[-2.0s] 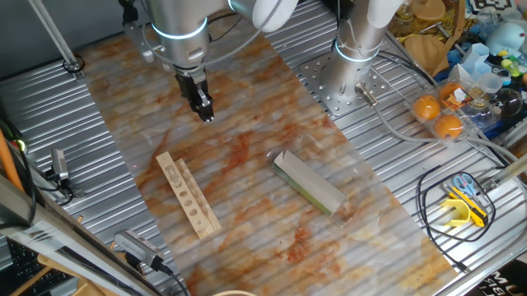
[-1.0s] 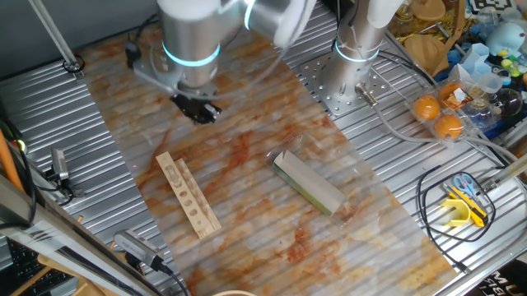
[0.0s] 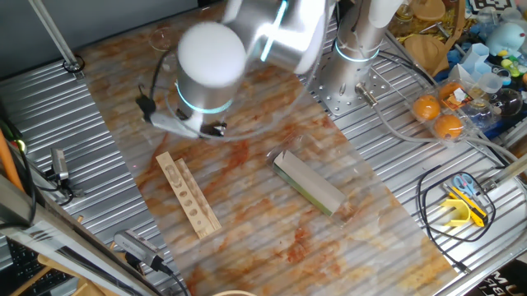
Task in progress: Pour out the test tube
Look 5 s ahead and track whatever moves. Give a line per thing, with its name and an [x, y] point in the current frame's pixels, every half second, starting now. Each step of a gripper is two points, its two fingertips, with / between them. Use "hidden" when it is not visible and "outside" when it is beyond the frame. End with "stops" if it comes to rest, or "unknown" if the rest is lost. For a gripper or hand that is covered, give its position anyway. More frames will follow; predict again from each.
gripper: [198, 136]/[198, 136] [201, 140]/[201, 140] [204, 145]/[204, 145] [205, 149]/[205, 149] [208, 155]/[208, 155] [208, 159]/[208, 159] [208, 160]/[208, 160] [208, 159]/[208, 159] [208, 160]/[208, 160] [207, 162]/[207, 162] [207, 168]/[204, 171]

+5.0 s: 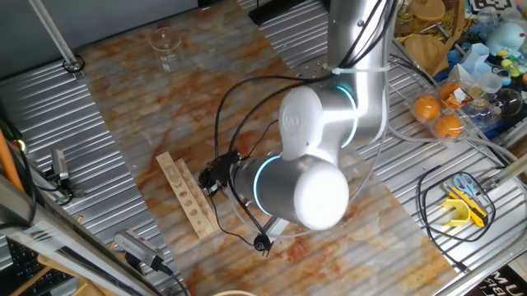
gripper: [207, 168]/[204, 171] [208, 173]/[202, 178] [206, 174]/[200, 179] [204, 174]/[199, 179] [205, 176]/[199, 182] [203, 175]/[198, 181] [201, 176]/[196, 182] [200, 176]/[195, 182] [202, 173]/[194, 184] [202, 174]/[193, 186] [192, 170]/[184, 182]

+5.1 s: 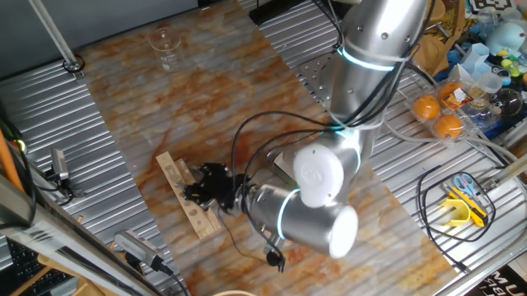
gripper: [191, 170]/[182, 183] [188, 173]/[179, 186] [185, 171]/[176, 183] [183, 171]/[175, 183] [182, 172]/[175, 182] [180, 175]/[175, 180] [181, 173]/[175, 180] stops

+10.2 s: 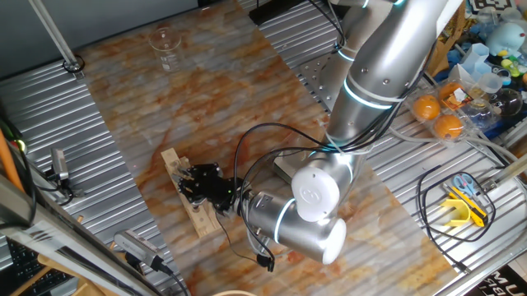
clear glass test tube: [179, 175] [180, 178] [181, 179] [181, 177] [181, 176] [181, 176] [182, 175] [182, 175] [182, 172] [182, 169] [182, 164]
gripper: [177, 171]/[174, 175] [179, 175]/[176, 179] [179, 175]/[177, 179] [179, 172]/[177, 176] [179, 172]/[177, 176] [179, 172]/[177, 176] [180, 172]/[177, 176] [180, 170]/[178, 174] [179, 166]/[177, 170] [180, 162]/[178, 167] [181, 157]/[178, 161]

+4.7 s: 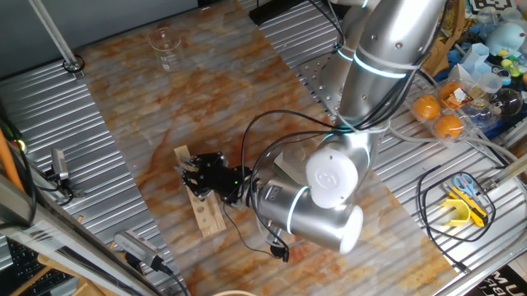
clear glass test tube: [182, 168] [182, 162] [179, 149] [175, 139] [175, 142] [173, 140] [171, 136] [168, 130] [166, 126] [168, 114] [170, 110]
gripper: [180, 161]/[177, 166] [180, 155]/[178, 159] [177, 142]/[174, 146] [176, 131]/[172, 135] [177, 132]/[173, 135] [177, 129]/[173, 132] [175, 123]/[170, 126] [173, 111]/[169, 114] [171, 109]/[167, 112] [173, 101]/[169, 104] [178, 100]/[173, 102]

